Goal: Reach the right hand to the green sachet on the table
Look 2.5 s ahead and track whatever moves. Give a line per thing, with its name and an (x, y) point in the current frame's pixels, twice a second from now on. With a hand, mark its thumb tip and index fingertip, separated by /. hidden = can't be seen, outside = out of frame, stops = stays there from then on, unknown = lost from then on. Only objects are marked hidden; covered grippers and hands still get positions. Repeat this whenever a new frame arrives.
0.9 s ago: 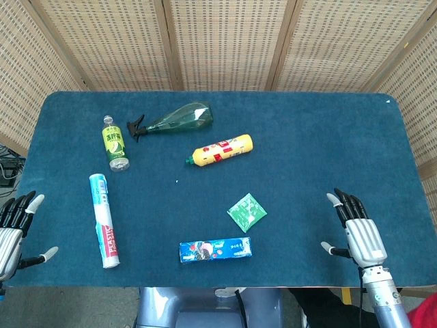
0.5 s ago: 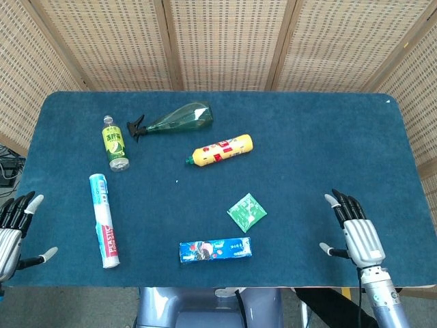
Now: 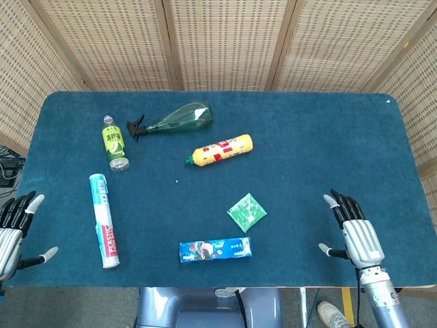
right robot hand: (320, 245)/(324, 196) (315, 238)/(321, 189) (283, 221)/(278, 187) (259, 215)/(247, 193) (247, 221)/(239, 206) (249, 223)/(241, 208)

